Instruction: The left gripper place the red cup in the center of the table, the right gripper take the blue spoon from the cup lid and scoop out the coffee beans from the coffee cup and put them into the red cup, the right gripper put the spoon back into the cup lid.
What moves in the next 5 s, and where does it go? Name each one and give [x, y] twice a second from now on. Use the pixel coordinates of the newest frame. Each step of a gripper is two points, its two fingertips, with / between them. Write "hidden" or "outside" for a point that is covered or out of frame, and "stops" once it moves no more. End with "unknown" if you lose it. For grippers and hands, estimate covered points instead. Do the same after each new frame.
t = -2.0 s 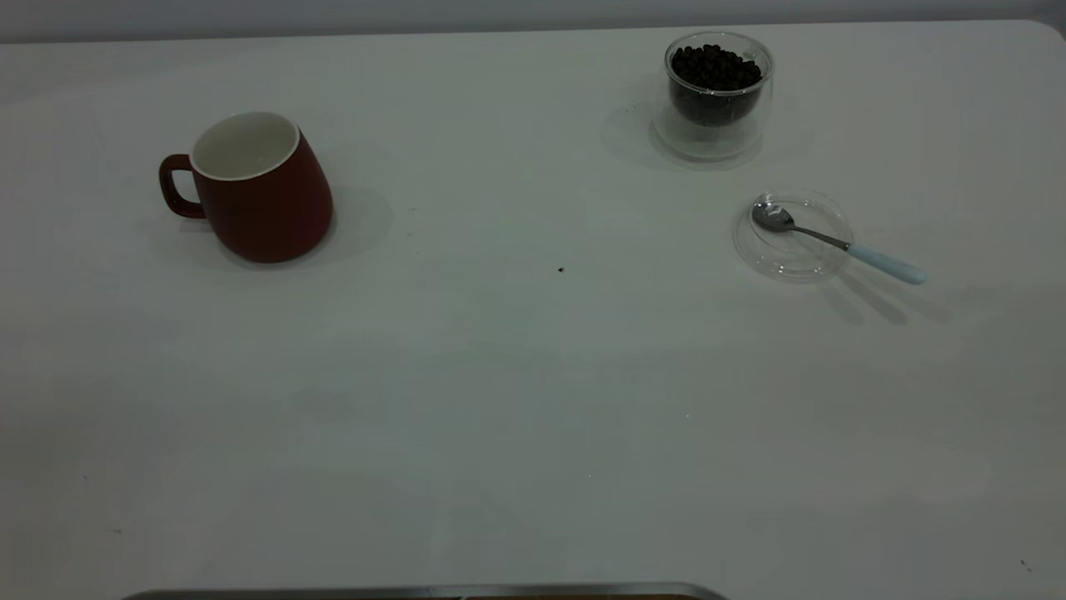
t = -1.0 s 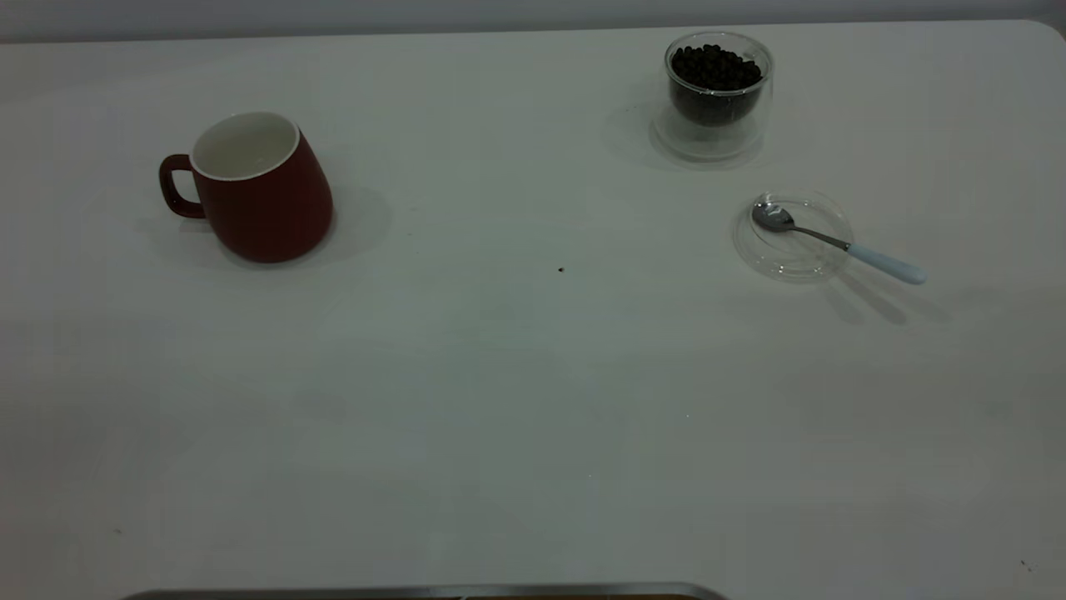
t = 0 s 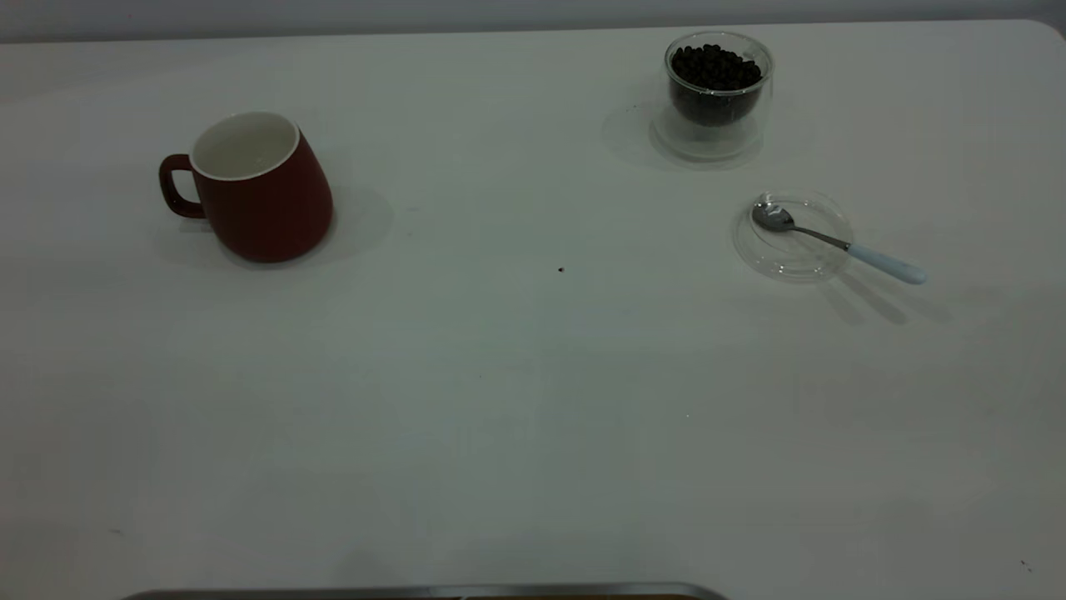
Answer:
red cup: [255, 187] [255, 187] [255, 187] [255, 187] [293, 181] [341, 175] [413, 169] [470, 168] stops
robot's left gripper: outside outside outside [38, 101]/[41, 174] [143, 106]/[143, 171] [239, 120]/[233, 182] [374, 101]/[365, 164] [404, 48]/[401, 117] outside outside outside

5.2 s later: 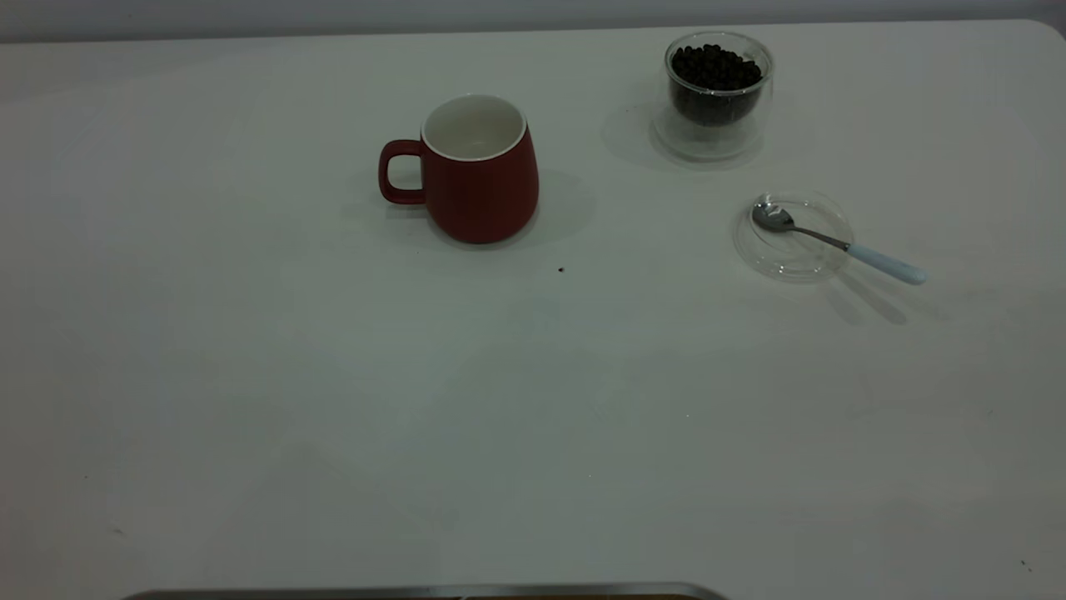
robot's right gripper: outside outside outside outside outside outside outside outside [1056, 16]/outside [991, 128]/[1035, 196] [927, 244]/[959, 308]

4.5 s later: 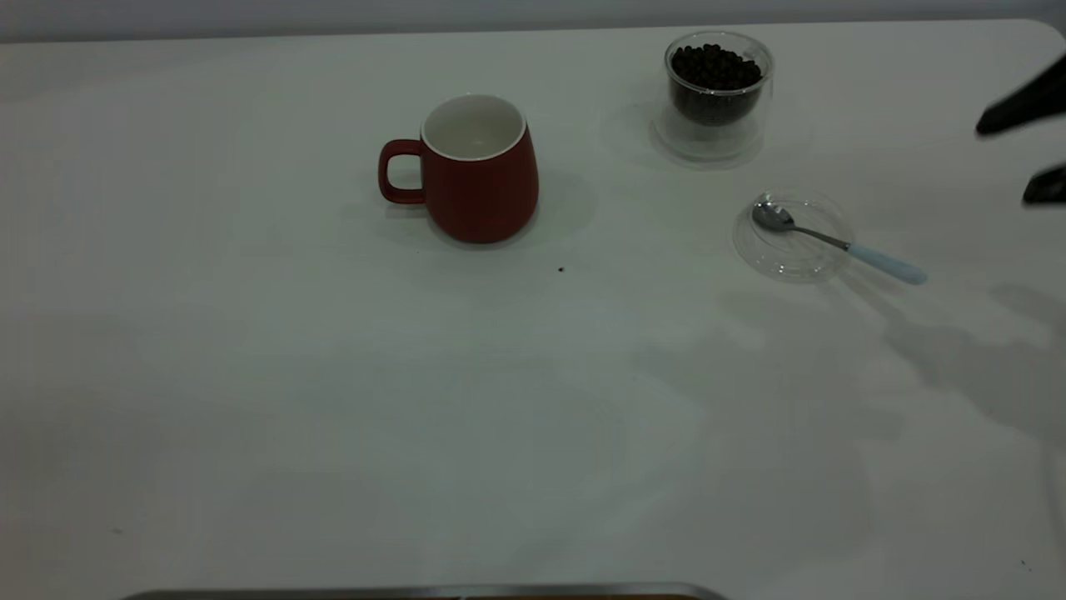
blue-handled spoon: [838, 243] [838, 243] [838, 243] [838, 243] [838, 242] [839, 238] [842, 231] [873, 198] [848, 137] [820, 74] [803, 70]
robot's right gripper: [994, 121]/[1038, 189] [927, 239]/[959, 303] [901, 260]/[923, 321] [882, 254]/[901, 310] [873, 258]/[889, 304] [876, 266]/[882, 285] [874, 253]/[878, 266] [917, 220]/[922, 233] [901, 137]/[907, 149] [860, 59]/[866, 70] [834, 89]/[841, 98]

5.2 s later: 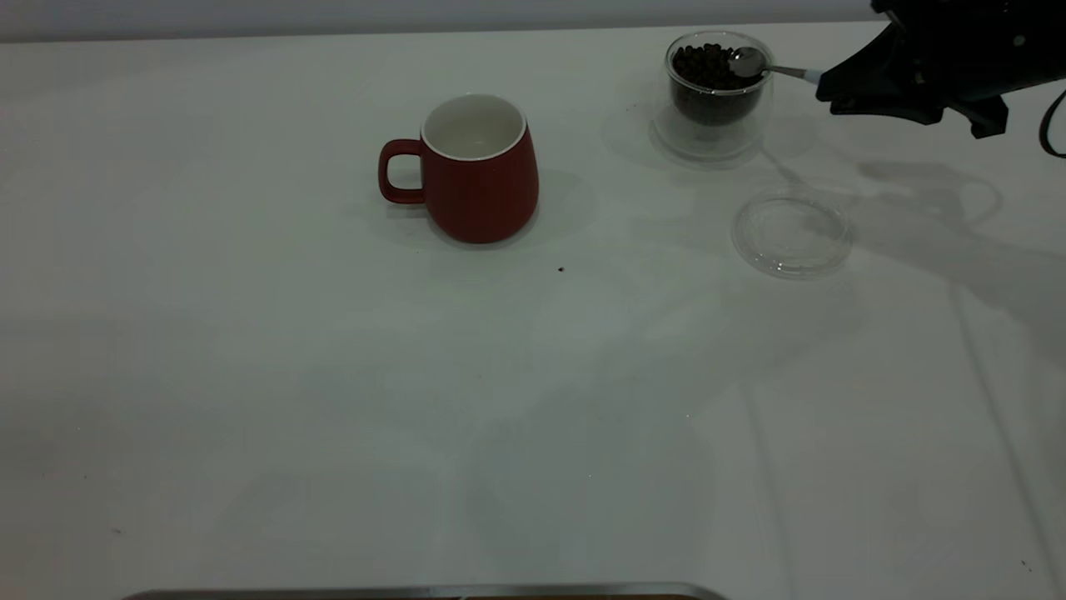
blue-handled spoon: [799, 73] [789, 85] [786, 79] [783, 73] [780, 72] [779, 77] [777, 78] [766, 83] [756, 89] [759, 82] [761, 75]
robot's right gripper: [827, 91]/[834, 99] [806, 105]/[814, 113] [776, 119]/[783, 128] [770, 99]/[775, 111] [800, 95]/[803, 108] [803, 76]/[804, 90] [788, 109]/[792, 121] [777, 100]/[783, 110] [762, 109]/[767, 120] [759, 89]/[764, 102] [780, 84]/[783, 98]

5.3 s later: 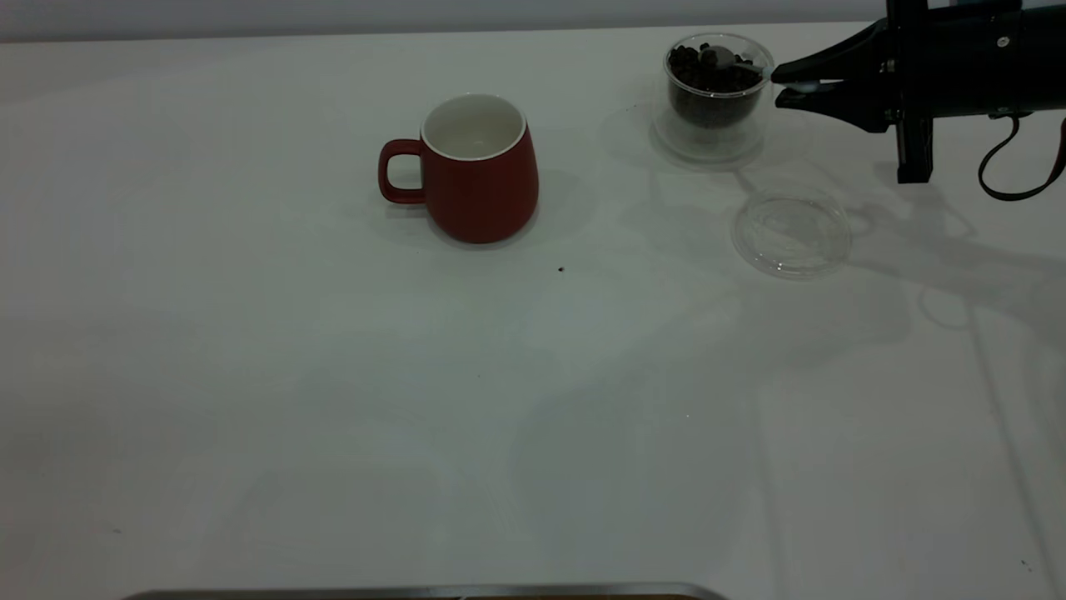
blue-handled spoon: [763, 72] [781, 52] [783, 72] [769, 91] [754, 96] [748, 89] [741, 81] [743, 65] [759, 55] [734, 69] [666, 79]
robot's right gripper: [779, 80]/[781, 94] [809, 54]/[809, 69] [801, 91]/[805, 104] [791, 92]/[798, 103] [770, 113]/[777, 123] [766, 104]/[772, 116] [755, 96]/[760, 109] [755, 65]/[757, 79] [783, 60]/[784, 75] [777, 76]/[778, 90] [680, 88]/[683, 102]

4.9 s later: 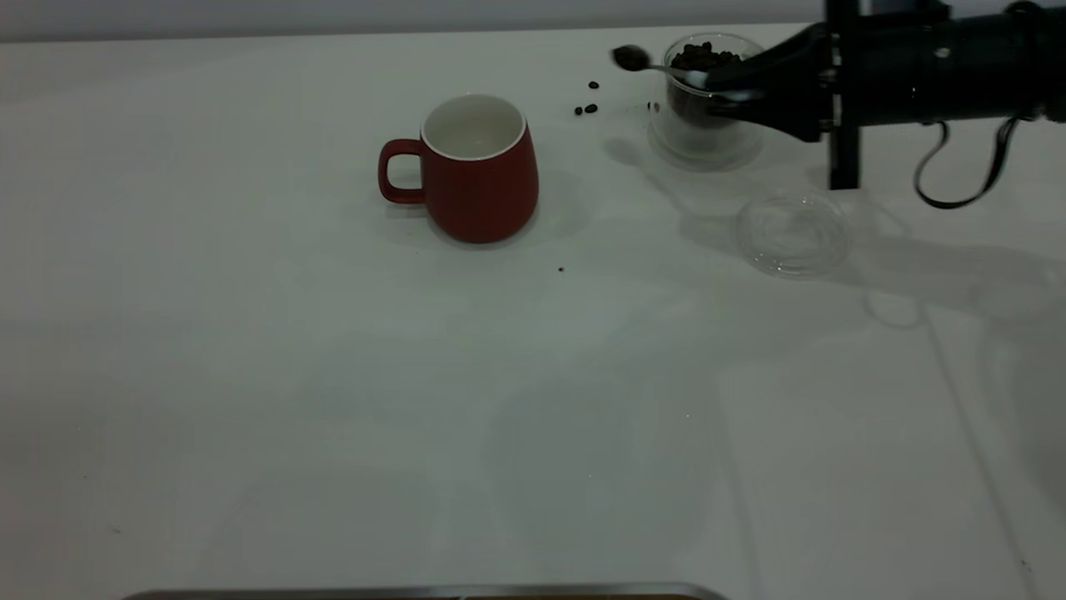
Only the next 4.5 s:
blue-handled spoon: [683, 75] [613, 91] [543, 106] [546, 128] [545, 74] [722, 83] [833, 149] [872, 210] [872, 217] [846, 237]
robot's right gripper: [710, 87]/[712, 102] [603, 93]/[606, 108] [555, 118]/[560, 132] [584, 162]/[591, 169] [590, 122]/[597, 124] [762, 101]/[768, 114] [928, 181]/[932, 196] [915, 236]/[917, 252] [896, 248]/[898, 263] [868, 267]/[870, 281]

